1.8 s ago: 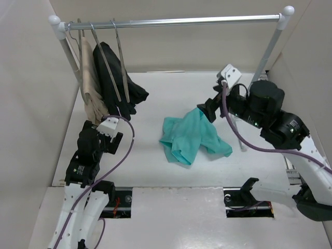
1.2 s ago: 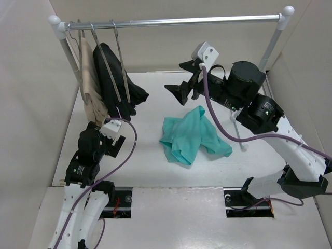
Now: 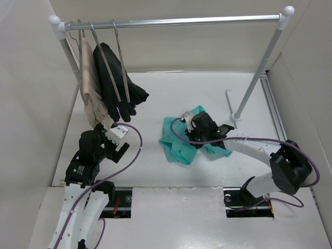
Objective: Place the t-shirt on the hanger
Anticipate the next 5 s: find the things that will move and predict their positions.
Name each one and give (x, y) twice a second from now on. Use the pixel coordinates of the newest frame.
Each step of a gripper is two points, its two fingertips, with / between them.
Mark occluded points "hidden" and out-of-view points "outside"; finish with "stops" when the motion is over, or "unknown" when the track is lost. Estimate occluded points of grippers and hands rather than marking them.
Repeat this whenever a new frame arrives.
teal t-shirt: (191, 136) (191, 136) (191, 136) (190, 135) (184, 141) stops
grey hanger: (122, 61) (122, 61) (122, 61) (122, 61) (122, 61) (122, 61) (122, 61) (122, 61) (122, 61) (124, 49) (120, 52)
robot's right gripper: (190, 144)/(190, 144) (171, 147)/(177, 139) (190, 155)/(200, 149) (191, 149)/(191, 149) (148, 150)/(148, 150) (148, 157)/(153, 140) (174, 119)/(186, 103) (128, 75)/(141, 58) (118, 79)/(129, 65) (120, 83)/(130, 71) (134, 81)/(142, 74)

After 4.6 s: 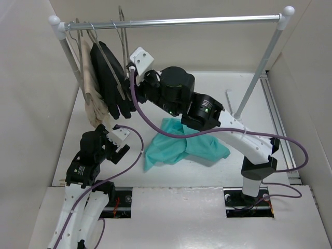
grey hanger: (124, 47) (120, 53) (125, 51) (129, 56) (165, 104) (181, 134) (180, 147) stops
robot's left gripper: (104, 135)/(120, 149) (104, 136)/(121, 150) (104, 137)/(121, 151) (108, 134)/(124, 149) (120, 133)/(132, 152) (135, 125)/(144, 146) (155, 121)/(158, 141) (163, 135)/(163, 140) (161, 140)/(161, 141) stops
robot's right gripper: (121, 83)/(131, 73) (135, 81)/(143, 74) (145, 73)/(145, 73) (152, 73)/(152, 73) (189, 124)/(189, 124) (205, 148)/(205, 148) (201, 156)/(201, 156) (194, 155)/(194, 155) (192, 163)/(198, 145) (169, 150)/(170, 131) (172, 153)/(173, 138)

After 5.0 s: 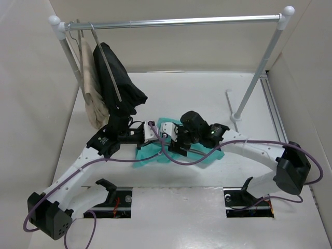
teal t-shirt: (179, 142) (179, 142) (179, 142) (177, 142) (170, 139) (167, 140) (167, 141) (167, 141) (167, 140) (165, 139) (160, 140)
grey hanger: (179, 147) (189, 135) (204, 133) (207, 152) (218, 144) (211, 139) (210, 137) (209, 136) (208, 136) (200, 132) (196, 141)
robot's left gripper: (160, 138)/(160, 140) (160, 126)/(163, 146) (157, 134)/(159, 147) (148, 147)/(148, 149) (141, 148)/(141, 149) (159, 123)/(162, 138) (164, 129)/(166, 138) (166, 126)/(166, 127) (166, 120)/(166, 121) (168, 118)/(169, 119) (156, 110)/(157, 113)
robot's right gripper: (172, 152)/(173, 138) (178, 134)/(178, 134) (204, 131)/(204, 130) (207, 151)/(207, 151) (223, 142)/(223, 142) (211, 139)/(211, 138) (210, 137)/(210, 136) (209, 137)/(209, 137) (207, 136)/(207, 136) (199, 132)/(199, 132) (194, 142)/(194, 142)

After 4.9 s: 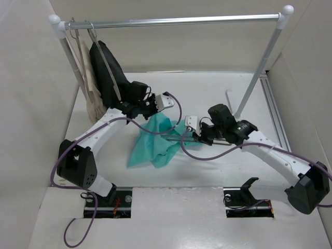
teal t-shirt: (161, 139) (159, 144) (158, 146) (158, 146) (160, 144) (161, 144) (161, 145) (159, 147) (159, 146) (163, 145) (164, 145)
robot's left gripper: (158, 110)/(158, 111) (154, 116)/(156, 122) (155, 136)/(157, 148) (158, 140)/(159, 141) (157, 136)/(157, 138) (154, 139)/(153, 142) (152, 139)/(152, 148) (151, 146)/(151, 147) (154, 135)/(154, 136) (163, 134)/(163, 136) (158, 135)/(157, 136)

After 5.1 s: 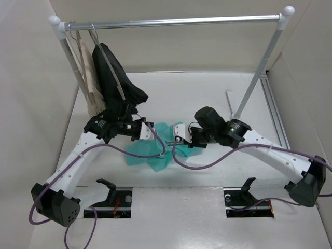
grey hanger: (197, 141) (196, 142) (195, 142) (190, 140) (181, 136) (176, 124) (175, 123) (176, 124) (178, 134) stops
robot's left gripper: (157, 134)/(157, 135) (155, 136)/(153, 142) (153, 145)/(151, 154) (154, 146)/(154, 147) (154, 143)/(155, 144) (151, 136)/(152, 138) (151, 139)/(152, 140) (152, 139)/(152, 140) (150, 144)/(150, 145) (148, 142)/(149, 144) (146, 143)/(146, 144)
robot's right gripper: (188, 143)/(188, 143) (185, 144)/(185, 144) (183, 144)/(183, 144) (181, 143)/(181, 142) (189, 131)/(195, 116) (192, 134)/(195, 130) (174, 151)/(178, 145) (179, 159)/(180, 158) (202, 141)/(202, 141) (215, 125)/(215, 125) (206, 124)/(206, 124)

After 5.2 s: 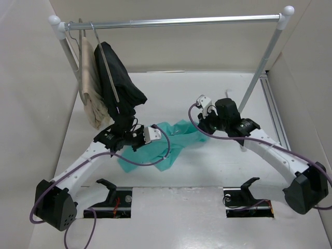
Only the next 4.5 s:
robot's right gripper: (198, 127)/(198, 127) (191, 124)/(195, 114) (181, 128)/(182, 119) (178, 137)/(179, 128) (180, 146)/(181, 137) (176, 138)/(177, 126) (181, 132)/(182, 124) (179, 137)/(179, 130) (181, 140)/(182, 132) (181, 141)/(182, 135)

